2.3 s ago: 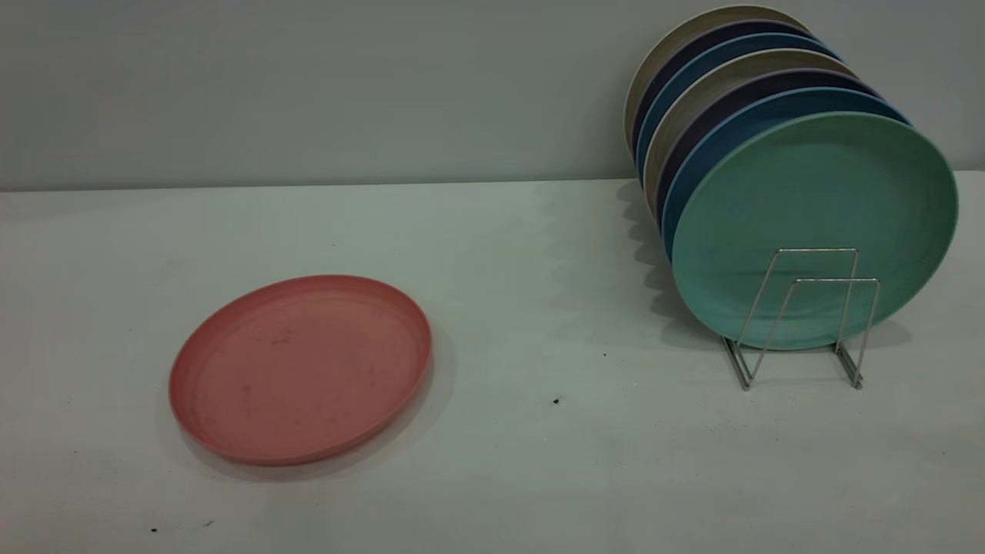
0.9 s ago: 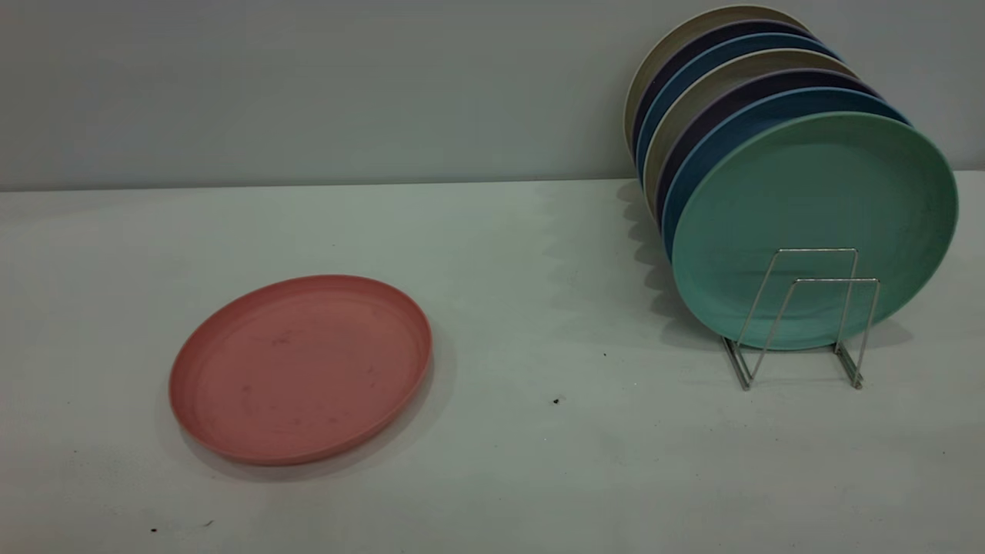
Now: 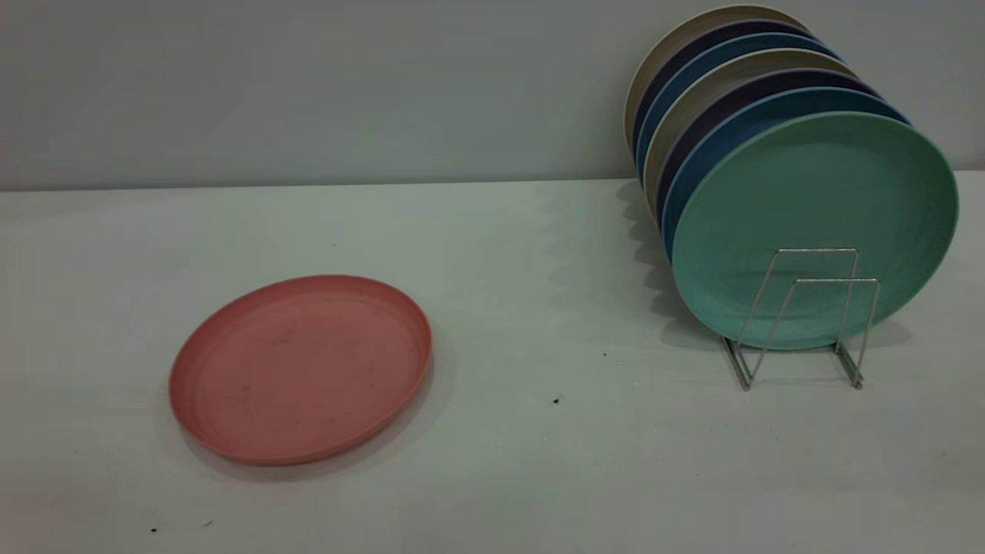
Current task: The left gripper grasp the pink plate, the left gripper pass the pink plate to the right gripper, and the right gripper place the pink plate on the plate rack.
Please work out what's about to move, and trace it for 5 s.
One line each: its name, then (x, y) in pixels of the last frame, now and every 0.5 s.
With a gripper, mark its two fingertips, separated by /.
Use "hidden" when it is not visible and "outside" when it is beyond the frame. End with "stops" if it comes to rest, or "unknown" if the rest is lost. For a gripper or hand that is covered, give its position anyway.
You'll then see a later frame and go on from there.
pink plate: (300, 369) (300, 369) (300, 369) (301, 369) (307, 367) (313, 365) (321, 364) (335, 353) (356, 243) (463, 271) (573, 300)
robot's left gripper: outside outside (39, 320)/(115, 293) (127, 348)/(184, 317) (150, 391)/(205, 360) (168, 418)/(219, 385) (209, 421)/(231, 405) (223, 377)/(224, 376) (240, 268)/(241, 267) (343, 280)/(344, 280) (447, 303)/(449, 302)
robot's right gripper: outside outside outside (975, 107)/outside (981, 89)/outside (982, 85)/outside (980, 75)/outside (931, 91)/(981, 106) (806, 176)/(851, 198) (713, 181)/(748, 208) (711, 246)/(748, 270)

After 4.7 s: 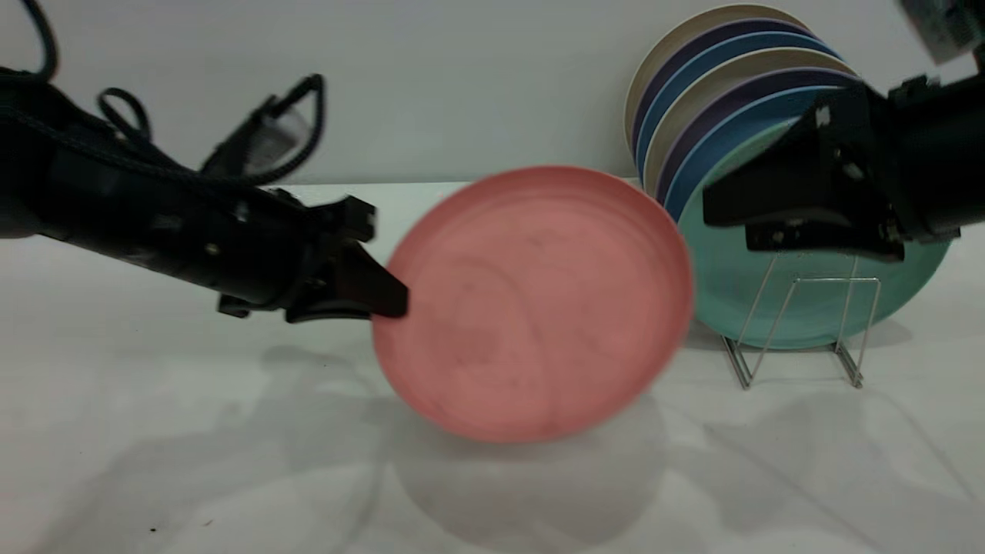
pink plate: (532, 305) (603, 296) (630, 277) (642, 273) (644, 286) (690, 321) (838, 308) (903, 186) (880, 130) (865, 116) (854, 129)
robot's left gripper: (400, 303)/(401, 303) (459, 287)/(460, 286) (478, 269)/(480, 269) (492, 264)/(493, 264) (472, 266)/(505, 244) (313, 338)/(353, 319) (262, 346)/(305, 323) (258, 343)/(303, 319) (257, 339)/(302, 316) (248, 334)/(295, 313) (246, 332)/(293, 311)
robot's right gripper: (711, 205)/(747, 231) (718, 260)/(757, 282) (720, 257)/(750, 276) (727, 266)/(734, 272) (722, 272)/(729, 277) (761, 305)/(767, 307) (934, 241)/(938, 231) (983, 92)/(983, 80) (927, 10)/outside (902, 28)/(901, 17) (890, 49)/(889, 39)

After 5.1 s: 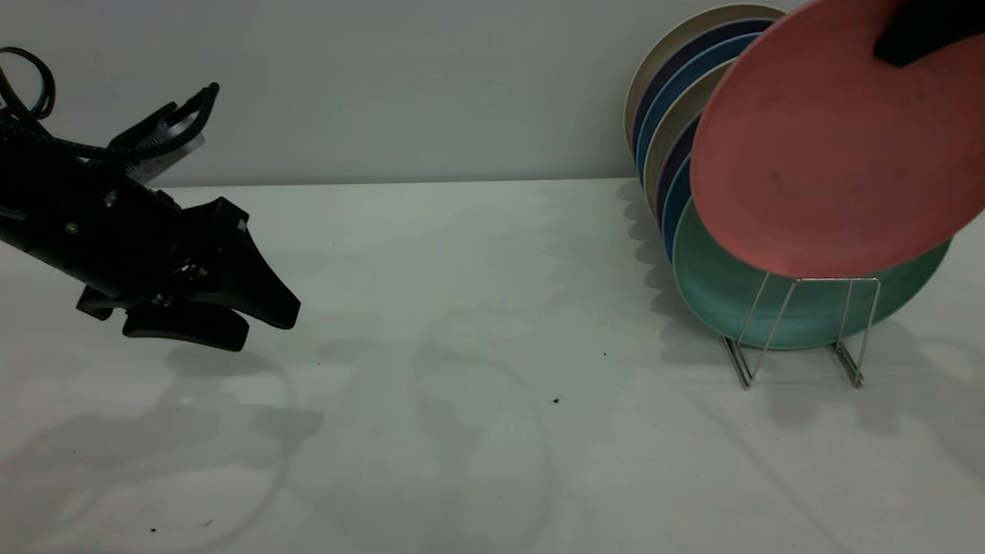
pink plate: (853, 131) (848, 168) (836, 222) (833, 247) (834, 257) stops
robot's left gripper: (246, 332)/(293, 311) (246, 332)/(293, 311) (246, 332)/(293, 311) (243, 332)/(290, 310) (63, 258)/(125, 248) outside outside outside outside outside outside
robot's right gripper: (888, 57)/(887, 46) (874, 106)/(873, 97) (875, 120)/(872, 98) (879, 148)/(874, 124) (907, 83)/(946, 85) outside outside outside outside outside outside

